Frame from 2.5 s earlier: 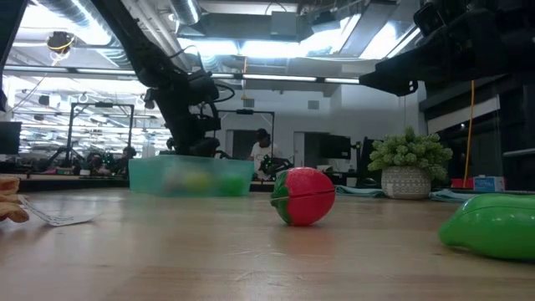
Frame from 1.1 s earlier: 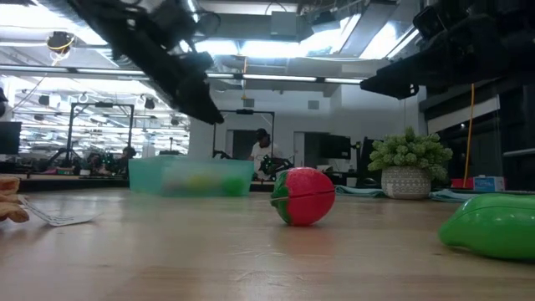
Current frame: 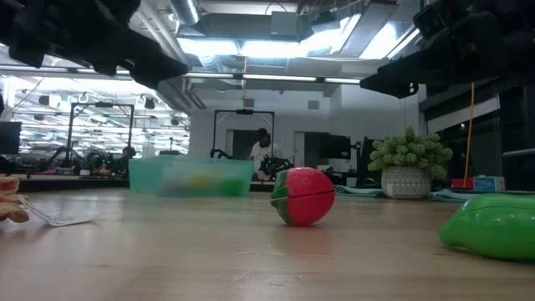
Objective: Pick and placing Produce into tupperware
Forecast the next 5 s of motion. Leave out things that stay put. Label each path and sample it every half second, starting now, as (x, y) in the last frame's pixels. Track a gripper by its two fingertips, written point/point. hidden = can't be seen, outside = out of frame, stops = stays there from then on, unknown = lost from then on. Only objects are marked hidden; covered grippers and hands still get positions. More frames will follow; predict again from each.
robot's left gripper: (187, 69)/(159, 50) (171, 55)/(130, 31) (199, 41)/(157, 10) (260, 68)/(240, 34) (311, 92)/(314, 62) (311, 125)/(315, 106) (310, 127)/(315, 108) (302, 184)/(307, 186) (302, 212)/(309, 224) (302, 213)/(314, 220) (300, 211)/(306, 217)
robot's right gripper: (378, 72)/(360, 83) (376, 65)/(359, 78) (383, 57)/(362, 76) (416, 42)/(377, 70) (435, 39)/(388, 71) (437, 45)/(390, 76) stops

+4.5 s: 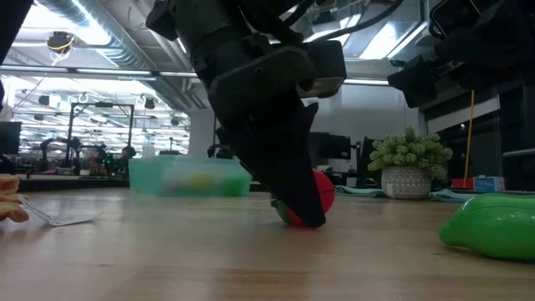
red toy strawberry: (303, 197) (298, 196) (264, 99) (229, 35) (200, 43) (184, 80) (168, 103) (159, 111) (163, 118) (167, 117) (170, 116)
robot's left gripper: (302, 213)/(314, 220) (300, 211)/(306, 217) (281, 124)/(277, 121) (236, 42)/(233, 34) (212, 61)/(207, 50) (194, 95)/(195, 89) (170, 121)/(176, 119) (155, 118)/(161, 117) (168, 126)/(173, 125) stops
robot's right gripper: (438, 47)/(391, 78) (439, 48)/(391, 80) (439, 50)/(392, 81) (451, 48)/(398, 81) (448, 39)/(395, 72) (423, 49)/(384, 77) (401, 63)/(374, 82) (374, 83)/(363, 101) (371, 96)/(362, 111) stops

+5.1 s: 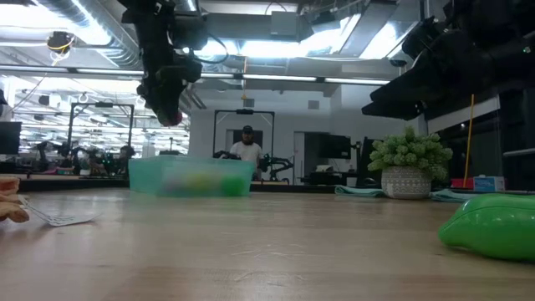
red toy strawberry: (171, 116) (170, 125) (170, 144) (166, 158) (162, 171) (160, 181) stops
robot's left gripper: (167, 125)/(173, 124) (166, 134)/(172, 134) (166, 152)/(172, 152) (161, 165)/(168, 165) (157, 183)/(162, 184) (163, 167)/(168, 168) (197, 122)/(202, 120) (213, 63)/(211, 54) (204, 44)/(191, 30) (186, 30)/(161, 12) (176, 19)/outside
robot's right gripper: (371, 97)/(362, 111) (371, 97)/(362, 111) (371, 97)/(362, 111) (371, 97)/(362, 111) (371, 96)/(362, 110) (371, 97)/(362, 111) (371, 97)/(362, 110) (369, 76)/(357, 89) (369, 58)/(357, 74) (395, 83)/(373, 97) (463, 70)/(423, 95)

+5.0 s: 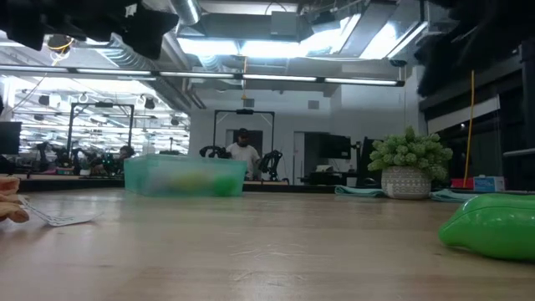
green toy pea pod: (512, 227) (512, 227) (512, 227) (512, 227) (512, 227) (512, 227) (511, 226) (478, 164) (428, 74) (394, 36) (378, 18)
robot's left gripper: (176, 19)/outside (167, 10)/outside (167, 12)/outside (166, 12)/outside (165, 18)/outside (165, 18)/outside (165, 19)/outside (165, 19)/outside (165, 20)/outside (181, 36)/(154, 15) (197, 32)/(181, 14)
robot's right gripper: (463, 70)/(423, 95) outside/(488, 85) outside outside outside outside outside outside (432, 68)/(423, 78) (391, 46)/(387, 59) (373, 12)/(364, 27)

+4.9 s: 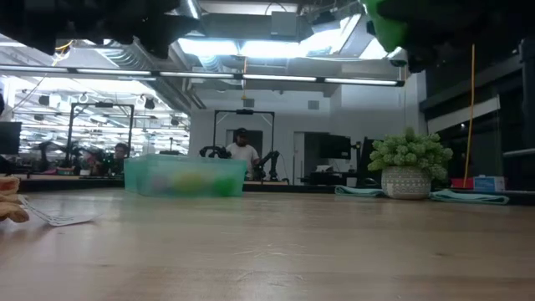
green toy pea pod: (384, 14) (359, 32) (335, 42) (303, 48) (270, 53) (255, 54) (254, 54) (254, 54) (249, 59) (223, 74) (203, 97)
robot's left gripper: (197, 24)/(179, 5) (195, 47)/(183, 33) (196, 50)/(186, 36) (200, 51)/(193, 37) (236, 55)/(233, 43) (264, 56)/(263, 43) (267, 48)/(266, 41) (267, 47)/(265, 40) (261, 55)/(261, 49) (236, 70)/(236, 65) (214, 103)/(216, 100)
robot's right gripper: (376, 10)/(367, 25) (353, 35)/(346, 46) (341, 43)/(336, 52) (310, 47)/(306, 55) (264, 57)/(261, 64) (249, 54)/(246, 61) (249, 54)/(246, 61) (250, 55)/(245, 68) (252, 51)/(249, 69) (286, 102)/(286, 117) (316, 128)/(320, 137)

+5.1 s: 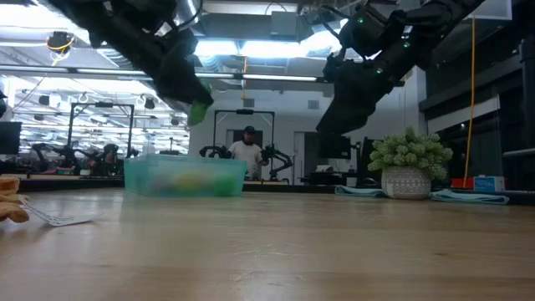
green toy pea pod: (199, 102) (184, 91) (176, 111) (167, 132) (160, 150) (160, 161) (161, 165) stops
robot's left gripper: (210, 106)/(212, 103) (193, 95)/(195, 93) (175, 117)/(178, 117) (171, 140)/(172, 142) (164, 158)/(165, 160) (163, 163)/(163, 165) (163, 159)/(163, 163) (205, 117)/(205, 114) (207, 76)/(203, 69) (157, 37)/(150, 27) (156, 63)/(147, 55)
robot's right gripper: (318, 130)/(322, 139) (319, 130)/(322, 139) (313, 124)/(316, 133) (313, 124)/(316, 133) (313, 125)/(315, 133) (313, 125)/(315, 133) (313, 125)/(315, 133) (308, 124)/(309, 130) (313, 95)/(312, 106) (323, 62)/(320, 75) (325, 54)/(319, 68)

